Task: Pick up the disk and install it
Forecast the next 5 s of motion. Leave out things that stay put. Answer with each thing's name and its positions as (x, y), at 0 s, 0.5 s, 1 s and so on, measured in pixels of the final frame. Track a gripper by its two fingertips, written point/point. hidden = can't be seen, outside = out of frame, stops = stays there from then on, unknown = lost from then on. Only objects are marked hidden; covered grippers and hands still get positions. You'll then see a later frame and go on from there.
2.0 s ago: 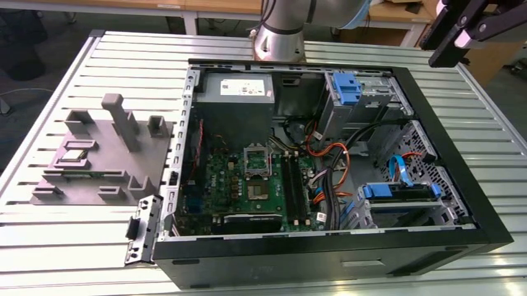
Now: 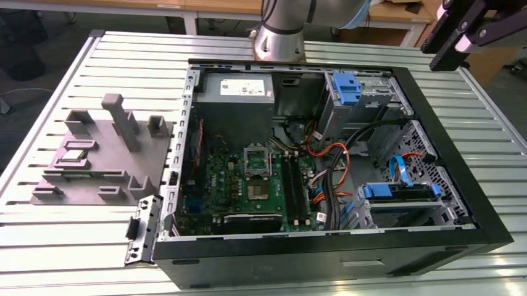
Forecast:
gripper: (430, 52)/(438, 67) (430, 53)/(438, 69) (427, 57)/(435, 72) (428, 57)/(436, 72) (430, 58)/(438, 73) (430, 58)/(438, 73) (430, 58)/(438, 73) (432, 59)/(440, 74) (431, 62)/(438, 77) stops

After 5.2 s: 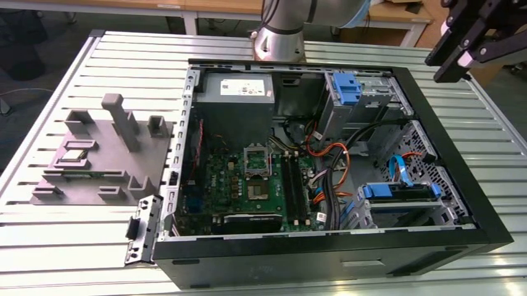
gripper: (434, 64)/(442, 79) (438, 65)/(446, 80) (443, 65)/(450, 80) (447, 66)/(455, 80) (451, 66)/(459, 80) (455, 66)/(463, 80) (459, 66)/(467, 80) (463, 66)/(471, 80) stops

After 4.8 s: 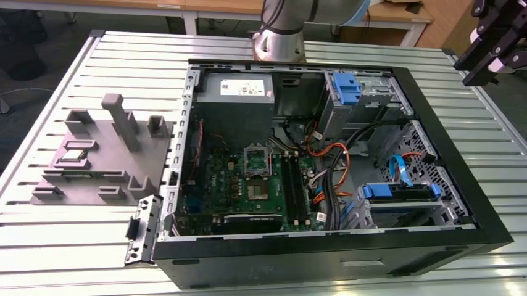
gripper: (462, 68)/(470, 82) (462, 68)/(470, 82) (462, 69)/(470, 83) (461, 70)/(469, 84) (461, 70)/(469, 84) (460, 71)/(468, 85) (460, 71)/(468, 85) (460, 71)/(468, 85) (458, 73)/(466, 87) (458, 74)/(465, 88) (455, 77)/(463, 91)

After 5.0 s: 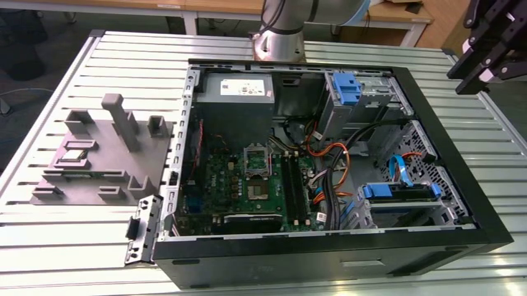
gripper: (455, 77)/(463, 91) (456, 79)/(464, 92) (463, 80)/(470, 94) (465, 80)/(472, 94) (464, 81)/(472, 95) (461, 85)/(468, 98) (454, 93)/(462, 106) (454, 93)/(461, 106) (454, 93)/(461, 106) (452, 96)/(459, 109) (448, 101)/(454, 114)

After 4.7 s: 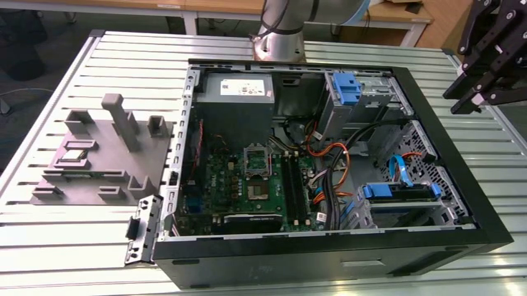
gripper: (450, 98)/(457, 111) (447, 102)/(453, 115) (446, 103)/(453, 116) (448, 102)/(455, 115) (453, 102)/(460, 115) (455, 105)/(461, 118) (454, 109)/(461, 122) (452, 114)/(459, 126) (451, 117)/(457, 130) stops

